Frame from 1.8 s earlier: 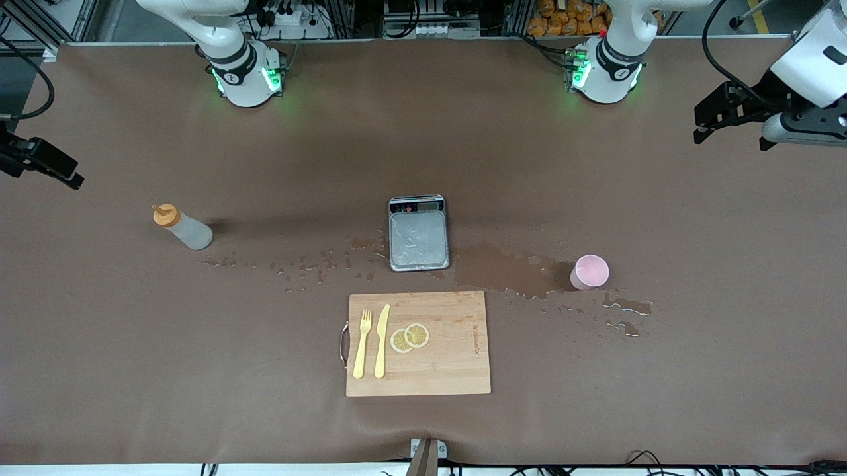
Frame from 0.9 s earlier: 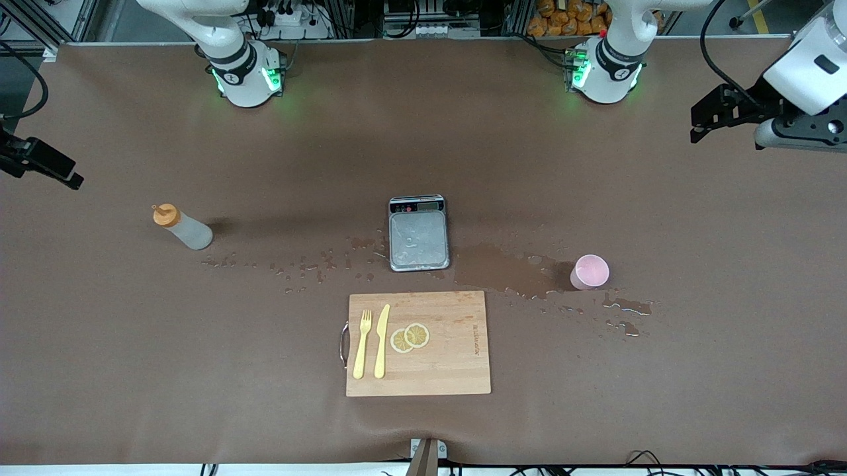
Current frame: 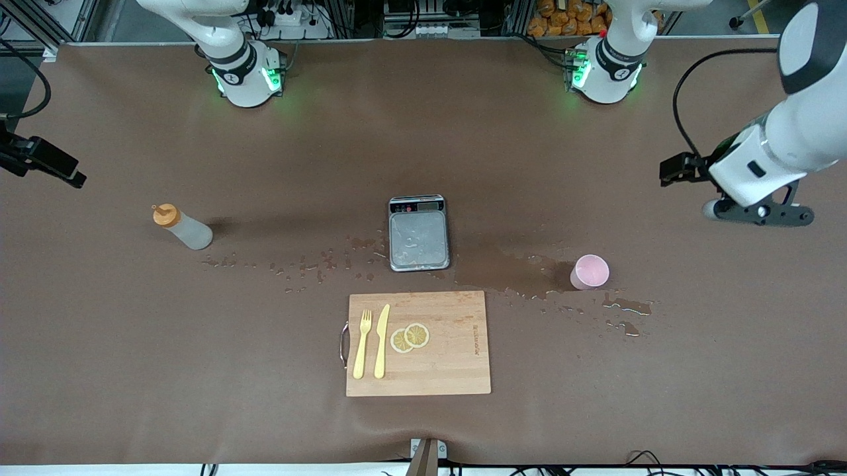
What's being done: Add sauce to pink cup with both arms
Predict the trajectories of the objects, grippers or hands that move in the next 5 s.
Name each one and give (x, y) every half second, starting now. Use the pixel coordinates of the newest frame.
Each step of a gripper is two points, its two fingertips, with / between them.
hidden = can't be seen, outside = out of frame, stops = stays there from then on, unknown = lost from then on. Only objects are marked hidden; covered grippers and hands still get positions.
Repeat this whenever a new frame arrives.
pink cup: (589, 272) (589, 272) (589, 272) (589, 272) (589, 272) (589, 272) (589, 273) (582, 272) (539, 255) (492, 235) (441, 215)
robot's left gripper: (663, 183)/(714, 188) (645, 223)/(691, 226) (625, 240)/(666, 243) (613, 256)/(652, 259) (594, 272)/(631, 274) (587, 274)/(622, 276) (593, 276)/(605, 276) (600, 279)/(602, 279) (579, 267)/(581, 267) (500, 235)/(501, 235) (451, 213)/(453, 213)
robot's right gripper: (29, 172)/(81, 183) (36, 192)/(83, 205) (30, 198)/(74, 213) (32, 195)/(67, 214) (57, 198)/(81, 225) (88, 203)/(99, 234) (112, 211)/(115, 243) (135, 213)/(137, 245) (151, 217)/(152, 250) (162, 215)/(163, 248) (180, 217)/(184, 249)

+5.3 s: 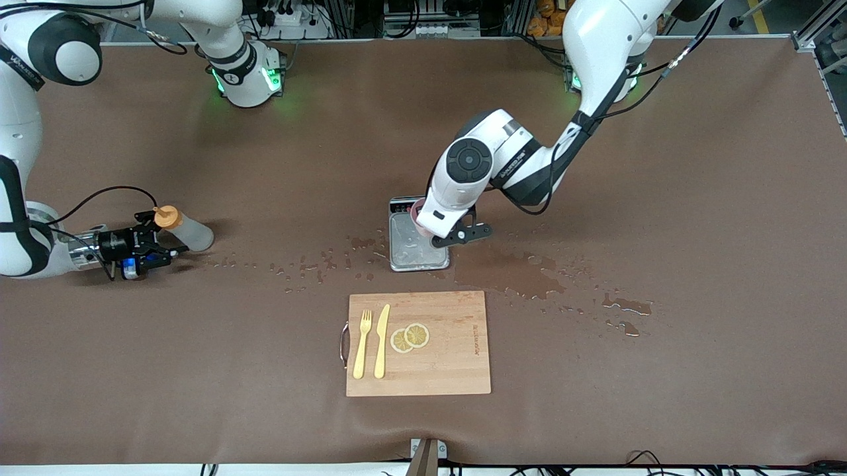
pink cup: (427, 216) (417, 227) (414, 234) stops
sauce bottle with orange cap: (185, 229) (187, 230) (188, 231) (187, 235) (195, 240) (211, 240) (243, 236) (275, 232) (302, 228) (317, 225) (332, 222)
robot's left gripper: (439, 216)/(441, 216) (427, 229)/(429, 229) (424, 236)/(426, 236) (419, 239)/(429, 236) (404, 243)/(437, 234) (410, 241)/(446, 231) (440, 245)/(479, 234) (519, 248)/(561, 240) (591, 239)/(634, 235) (633, 219)/(680, 217) (652, 188)/(702, 188)
robot's right gripper: (183, 219)/(187, 247) (185, 221)/(188, 240) (186, 223)/(188, 239) (184, 227)/(188, 244) (193, 232)/(199, 250) (207, 229)/(214, 248) (240, 223)/(247, 242) (272, 218)/(275, 236) (289, 215)/(291, 232) (312, 210)/(311, 227) (319, 209)/(317, 226)

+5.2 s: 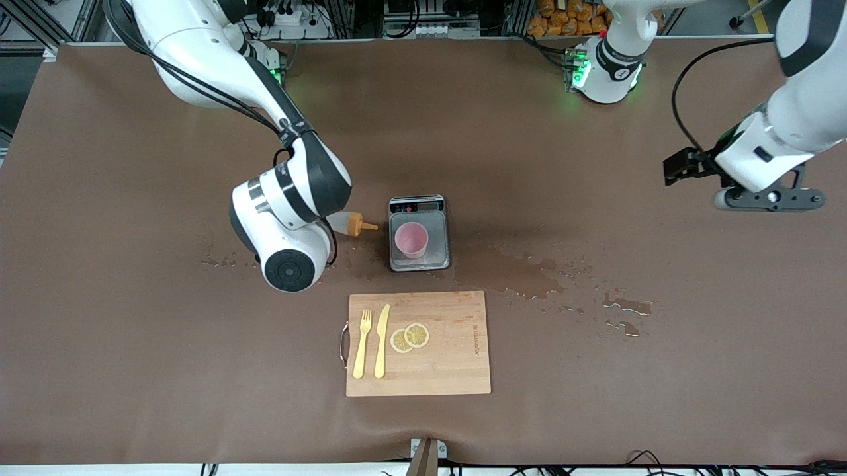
sauce bottle with orange cap: (337, 221) (333, 223) (331, 226) (321, 229) (298, 231) (254, 234) (204, 235) (182, 235) (177, 237) stops
robot's left gripper: (667, 181)/(718, 182) (698, 153)/(753, 154) (697, 145)/(753, 147) (708, 143)/(764, 144) (704, 142)/(759, 143) (702, 142)/(757, 144) (701, 146)/(756, 148) stops
robot's right gripper: (321, 208)/(319, 225) (317, 212)/(315, 227) (317, 213)/(315, 227) (304, 219)/(303, 234) (279, 221)/(282, 236) (243, 225)/(249, 241) (195, 228)/(204, 243) (175, 229)/(182, 242) (173, 232)/(178, 247) stops

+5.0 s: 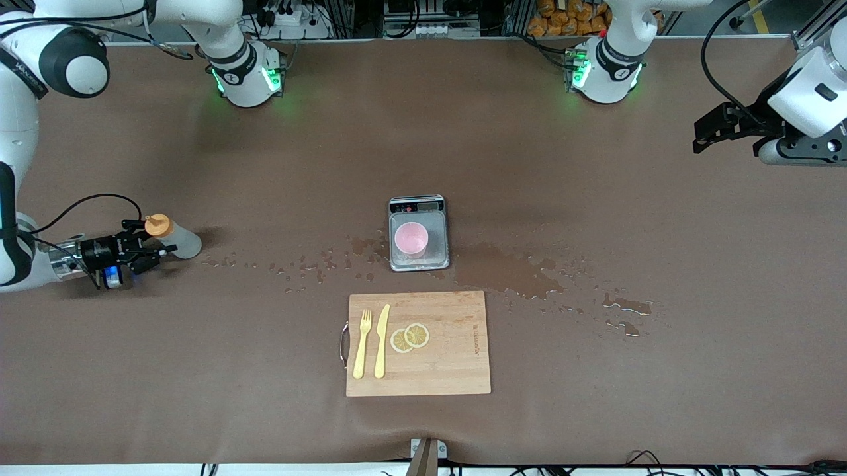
robot's right gripper: (172, 230)/(176, 245) (166, 225)/(172, 255) (145, 229)/(154, 259) (116, 231)/(131, 261) (102, 230)/(128, 257) (90, 219)/(124, 238) (105, 202)/(147, 216) (80, 163)/(127, 172) (61, 132)/(111, 141) (58, 170)/(109, 179) (53, 176)/(105, 185)

